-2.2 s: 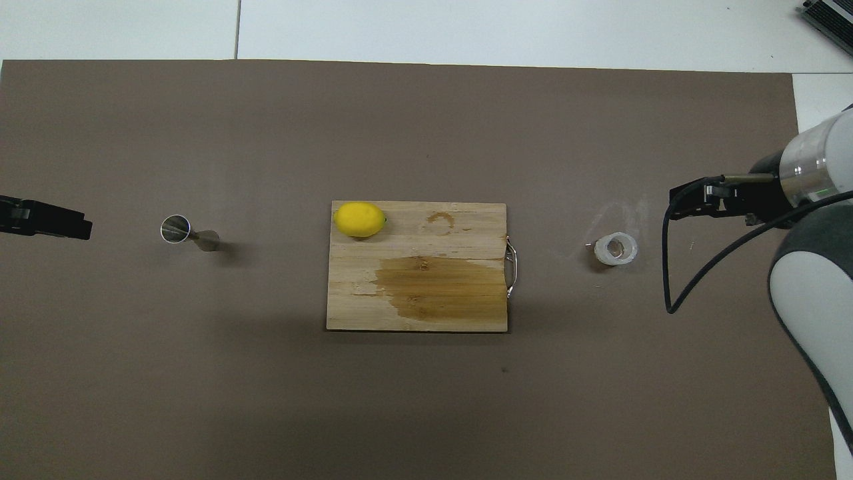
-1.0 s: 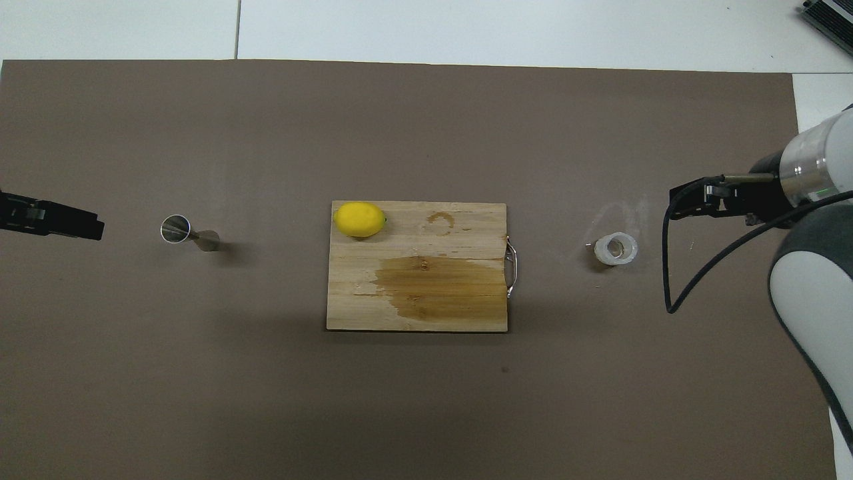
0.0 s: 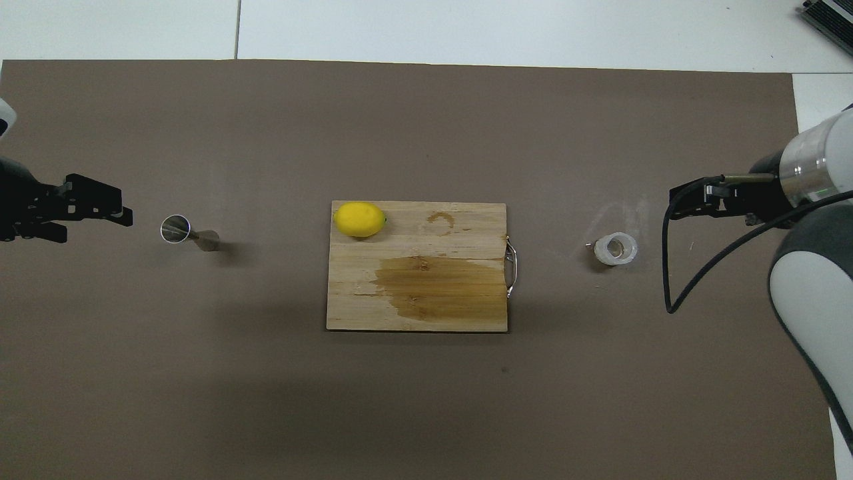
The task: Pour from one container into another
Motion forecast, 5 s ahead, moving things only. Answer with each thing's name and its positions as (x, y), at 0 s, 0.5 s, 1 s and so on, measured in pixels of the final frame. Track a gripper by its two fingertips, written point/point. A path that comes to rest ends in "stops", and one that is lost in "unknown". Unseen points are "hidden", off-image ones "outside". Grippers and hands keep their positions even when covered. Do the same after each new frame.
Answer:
robot's left gripper: (124, 216)/(61, 233) (109, 218)/(66, 260) (105, 204)/(81, 261) (100, 198)/(93, 255) (123, 204)/(120, 257) (142, 214)/(141, 264) (154, 215)/(154, 265) (166, 208)/(167, 258) (175, 207)/(178, 256) stops

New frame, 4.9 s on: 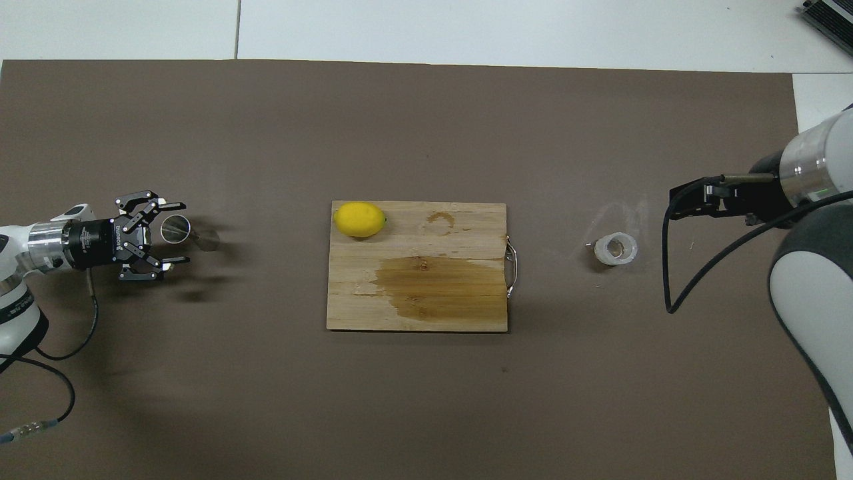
metal jigger: (189, 233) (189, 233) (189, 232) (191, 223) (200, 205) (230, 186) (301, 189) (362, 218) (401, 253) (416, 269) (419, 272)
robot's left gripper: (180, 206)/(184, 256) (185, 211)/(188, 252) (189, 218)/(191, 242) (188, 211)/(191, 233) (200, 184)/(203, 208) (228, 164)/(232, 189) (305, 167)/(310, 191) (372, 200)/(378, 226) (412, 239)/(420, 264) (418, 251)/(428, 274) (422, 254)/(432, 276)

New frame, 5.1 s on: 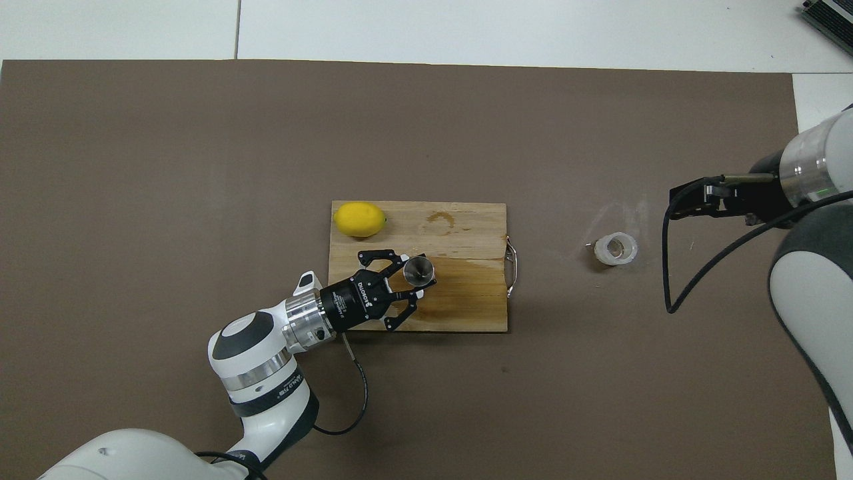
robot's left gripper: (423, 255)/(433, 277) (429, 259)/(439, 281) (430, 258)/(439, 280) (431, 259)/(440, 280) (425, 253)/(441, 288) (418, 244)/(439, 291) (417, 240)/(439, 287) (424, 240)/(447, 288) (416, 222)/(442, 271) (390, 199)/(409, 252) (361, 193)/(372, 248)

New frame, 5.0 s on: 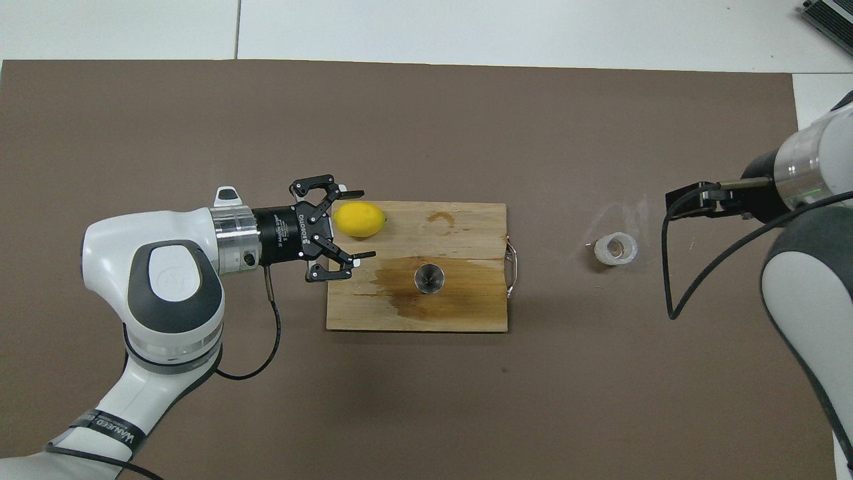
small clear cup: (616, 249) (616, 249) (616, 249) (616, 249) (616, 249) (616, 249) (616, 249) (615, 249) (601, 242) (565, 227) (519, 214)
robot's left gripper: (359, 193)/(370, 249) (306, 197)/(301, 254) (253, 202)/(230, 256) (225, 206)/(183, 247) (161, 194)/(106, 215) (113, 184)/(46, 189) (121, 194)/(49, 192) (99, 194)/(27, 196) (94, 195)/(21, 197) stops
robot's right gripper: (741, 210)/(672, 212) (703, 192)/(653, 224) (661, 190)/(644, 236) (642, 203)/(636, 250) (634, 227)/(634, 273) (613, 233)/(614, 277) (611, 233)/(611, 276) (608, 239)/(607, 263) (598, 236)/(598, 261) (562, 215)/(560, 242) (516, 202)/(511, 230)

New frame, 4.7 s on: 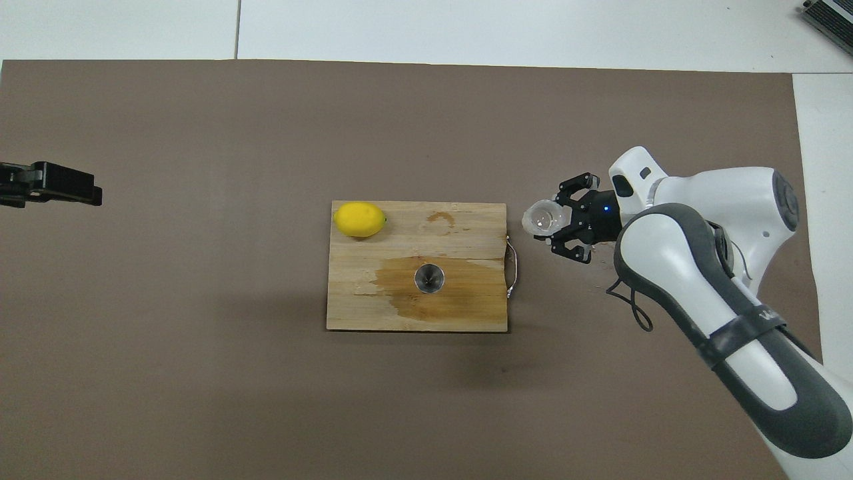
small clear cup: (542, 219) (499, 209) (463, 224) (459, 245) hidden hidden hidden hidden (464, 253) (464, 251) (457, 252)
robot's right gripper: (541, 209)/(537, 236) (500, 200)/(494, 228) (473, 211)/(469, 241) (472, 228)/(471, 258) (465, 236)/(468, 265) (461, 242)/(467, 272) (466, 239)/(473, 268) (459, 240)/(469, 268) (457, 238)/(468, 267) (458, 234)/(470, 262) (449, 236)/(463, 264)

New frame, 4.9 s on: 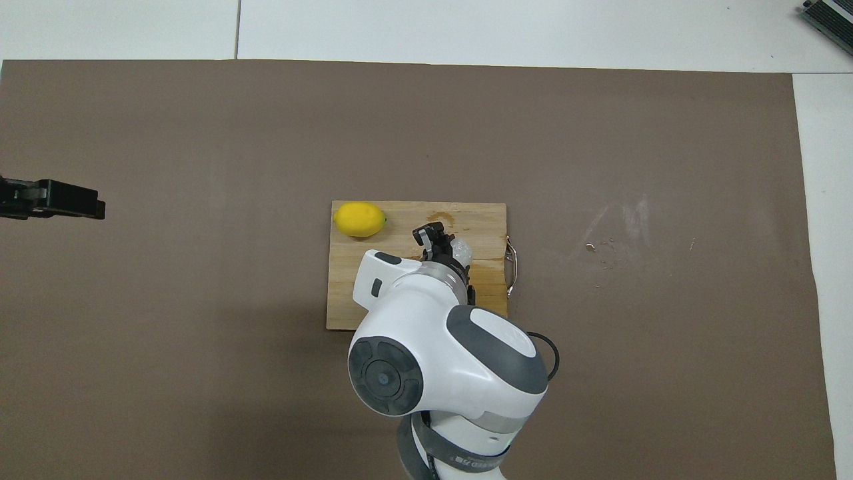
robot's left gripper: (94, 208)/(20, 209) (94, 208)/(20, 209) (95, 207)/(20, 208) (95, 208)/(21, 208) (105, 213)/(33, 213) (114, 216)/(42, 215) stops

